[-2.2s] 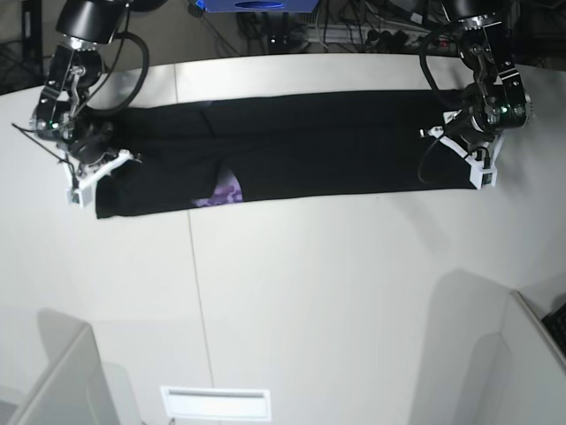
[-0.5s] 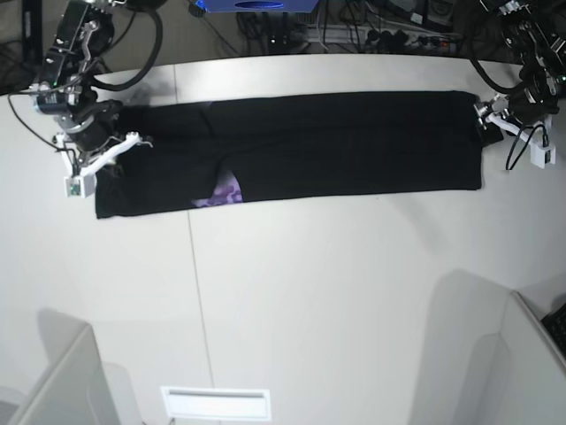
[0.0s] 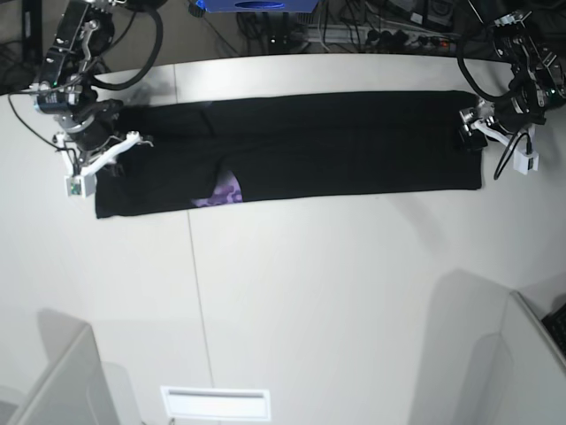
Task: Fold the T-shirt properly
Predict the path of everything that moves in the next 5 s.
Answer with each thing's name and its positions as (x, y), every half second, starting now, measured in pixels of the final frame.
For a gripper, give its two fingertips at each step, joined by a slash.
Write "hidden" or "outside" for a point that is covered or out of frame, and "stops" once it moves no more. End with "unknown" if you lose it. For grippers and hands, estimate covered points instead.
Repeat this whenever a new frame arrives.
black T-shirt with sun print: (287, 151) (287, 151) (287, 151) (284, 150) (282, 150) (275, 150) (267, 150) (261, 150) stops
robot's left gripper: (485, 141)/(455, 149) (484, 145)/(455, 152) (468, 144)/(466, 145) (495, 150)/(493, 151) (433, 140)/(430, 139) (378, 143)/(375, 143) (349, 158)/(346, 158) (321, 158)/(318, 157) (318, 158)/(315, 157) stops

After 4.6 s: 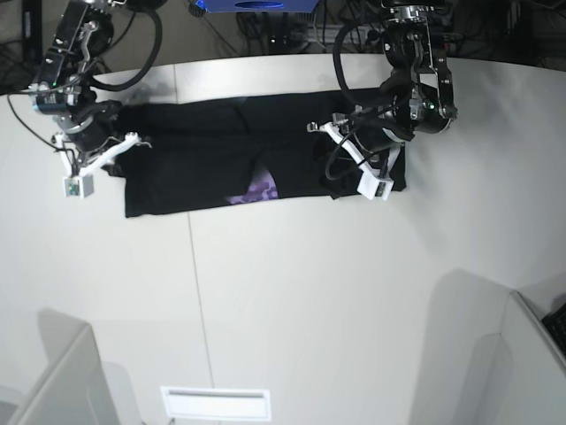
black T-shirt with sun print: (260, 150) (260, 150) (260, 150) (260, 150) (260, 150) (260, 150) (260, 150) (260, 151) (260, 153) (263, 156) (279, 155)
robot's left gripper: (316, 159)/(313, 158) (316, 160)/(313, 159) (314, 163)/(294, 159) (317, 188)/(289, 178) (458, 159)/(458, 159) (478, 138)/(478, 138) (453, 144)/(452, 144) (404, 160)/(404, 160) (379, 183)/(378, 183) (392, 181)/(391, 181) (397, 161)/(397, 161)
robot's right gripper: (121, 181)/(121, 181) (122, 181)/(122, 181) (122, 182)/(122, 182) (122, 183)/(122, 183) (140, 198)/(116, 190) (126, 188)/(104, 177) (141, 175)/(119, 169) (160, 169)/(142, 167) (153, 164)/(151, 164) (151, 183)/(148, 183) (208, 184)/(205, 184)

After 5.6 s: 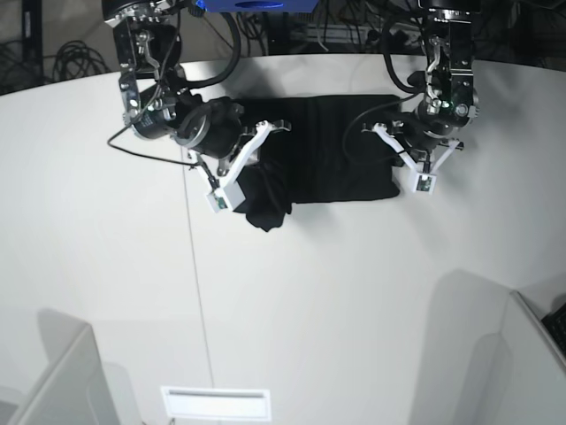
black T-shirt with sun print: (299, 154) (288, 160) (282, 164) (291, 162) (299, 161) (305, 160) (307, 159) (309, 158) (312, 157) stops
robot's left gripper: (388, 160)/(388, 160) (353, 162)/(353, 162) (344, 172)/(344, 172) (370, 159)/(370, 159) (412, 149)/(412, 149) (468, 137)/(468, 137) (509, 130)/(509, 130) (511, 132)/(511, 132) (512, 134)/(512, 134) (515, 145)/(515, 145) (449, 171)/(446, 171)
robot's right gripper: (283, 172)/(280, 172) (292, 185)/(289, 185) (278, 188)/(275, 189) (298, 187)/(295, 188) (319, 187)/(316, 188) (324, 183)/(321, 183) (337, 171)/(334, 172) (358, 175)/(333, 180) (402, 138)/(379, 152) (344, 184)/(333, 189) (201, 213)/(201, 213)

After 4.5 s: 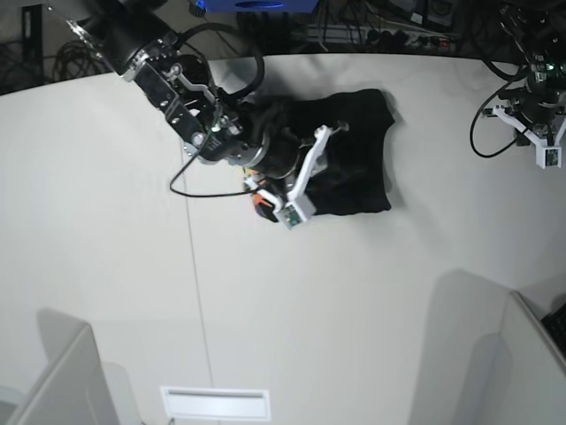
black T-shirt with sun print: (315, 156) (315, 156) (315, 156) (315, 156) (316, 156) (292, 150) (258, 142) (247, 142) (239, 143) (238, 138) (231, 139)
robot's left gripper: (515, 145)/(515, 145) (449, 171)/(446, 171) (395, 179)/(362, 178) (376, 158)/(345, 163) (355, 153)/(347, 153) (328, 173)/(322, 167) (274, 183)/(273, 174) (252, 184)/(252, 176) (238, 182)/(240, 174) (235, 180)/(237, 172) (219, 213)/(223, 180)
robot's right gripper: (344, 184)/(333, 189) (201, 213)/(201, 213) (200, 196)/(200, 196) (200, 187)/(200, 187) (183, 184)/(183, 184) (166, 170)/(165, 170) (102, 151)/(102, 151) (89, 129)/(89, 128) (101, 128)/(101, 128) stops

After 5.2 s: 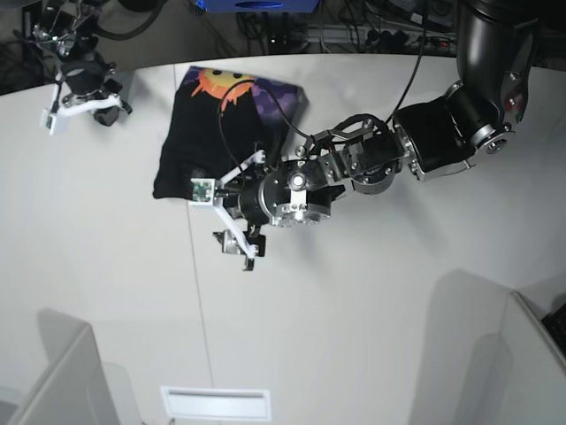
robot's left gripper: (220, 233)/(222, 193) (274, 279)/(270, 272) (301, 173)/(301, 172) (304, 110)/(304, 109) (282, 94)/(282, 93) (332, 138)/(332, 138) (347, 168)/(347, 168) (330, 80)/(330, 80) (345, 3)/(344, 3) outside outside
robot's right gripper: (105, 128)/(105, 128) (103, 124)/(103, 124) (129, 140)/(129, 140) (136, 149)/(136, 149) (173, 182)/(173, 182) (151, 194)/(151, 194) (136, 162)/(136, 162) (139, 98)/(139, 98) (152, 12)/(152, 12) outside outside

